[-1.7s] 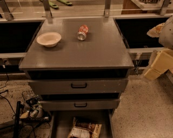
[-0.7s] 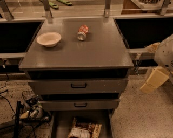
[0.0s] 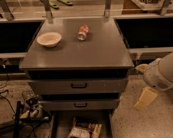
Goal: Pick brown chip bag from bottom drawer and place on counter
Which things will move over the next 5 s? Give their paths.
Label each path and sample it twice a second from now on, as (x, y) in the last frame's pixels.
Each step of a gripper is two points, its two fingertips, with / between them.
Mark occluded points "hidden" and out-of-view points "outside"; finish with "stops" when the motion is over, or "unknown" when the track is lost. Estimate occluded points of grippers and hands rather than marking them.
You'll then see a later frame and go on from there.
robot gripper with yellow fingers: (135, 68)/(135, 107) (131, 75)/(134, 114) (127, 81)/(132, 118) (125, 84)/(129, 121) (123, 90)/(124, 124) (119, 96)/(121, 127) (116, 99)/(117, 129) (113, 100)/(111, 130) (110, 101)/(108, 131) (110, 104)/(106, 132) (110, 105)/(105, 133)

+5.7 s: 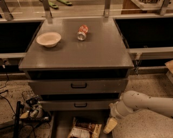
robot gripper with yellow fingers: (109, 105)/(105, 132) (106, 108)/(103, 134) (102, 111)/(101, 136) (102, 115)/(101, 137) (101, 120)/(101, 137) (100, 123)/(101, 137) (101, 123)/(100, 137) (100, 121)/(98, 137) (98, 121)/(96, 137) (95, 119)/(93, 137) (94, 119)/(91, 137)

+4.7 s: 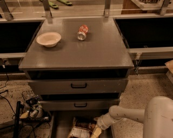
robot gripper with yellow fingers: (94, 119)/(91, 137) (94, 119)/(91, 137) (95, 120)/(90, 137) (92, 118)/(87, 136) (91, 119)/(86, 136) (91, 120)/(86, 137) (90, 120)/(85, 137) (89, 121)/(85, 137) (88, 124)/(85, 134) (87, 126)/(85, 131) (86, 127)/(85, 130)

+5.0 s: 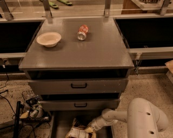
brown chip bag: (81, 131) (82, 131) (84, 129) (84, 129) (86, 129) (88, 130) (88, 129) (91, 128) (94, 127) (97, 125) (98, 123)
robot gripper with yellow fingers: (86, 127)/(85, 130) (86, 127)/(85, 130) (86, 125)/(84, 129) (87, 125)/(85, 129) (89, 125)/(87, 129) (91, 126)/(89, 130) (91, 125)/(89, 130) (94, 124)/(92, 129) (97, 123)/(95, 128) (100, 122)/(98, 126) (102, 119)/(100, 124)

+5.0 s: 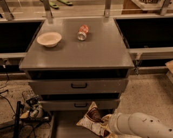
brown chip bag: (98, 123) (104, 117) (108, 110) (109, 109) (111, 103) (111, 97) (112, 94) (114, 85) (116, 75) (118, 64) (113, 46)
robot gripper with yellow fingers: (102, 119)/(100, 124) (108, 113)/(106, 118) (114, 106)/(112, 111) (114, 104)/(113, 110) (116, 98)/(114, 104) (119, 92)/(117, 98) (121, 88)/(119, 95) (123, 78)/(120, 85) (125, 67)/(123, 74) (127, 56)/(124, 62) (121, 36)/(118, 41)

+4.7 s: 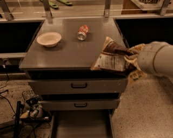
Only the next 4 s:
brown chip bag: (119, 60) (110, 40) (105, 35) (103, 38) (99, 43) (97, 46) (96, 48) (95, 50) (95, 50)
robot gripper with yellow fingers: (127, 51)/(124, 57) (118, 28)/(115, 34) (112, 23)/(109, 28) (110, 27)/(107, 31) (106, 31)/(103, 36) (103, 35)/(100, 39) (102, 38)/(99, 42) (101, 40)/(98, 44) (101, 40)/(98, 44)

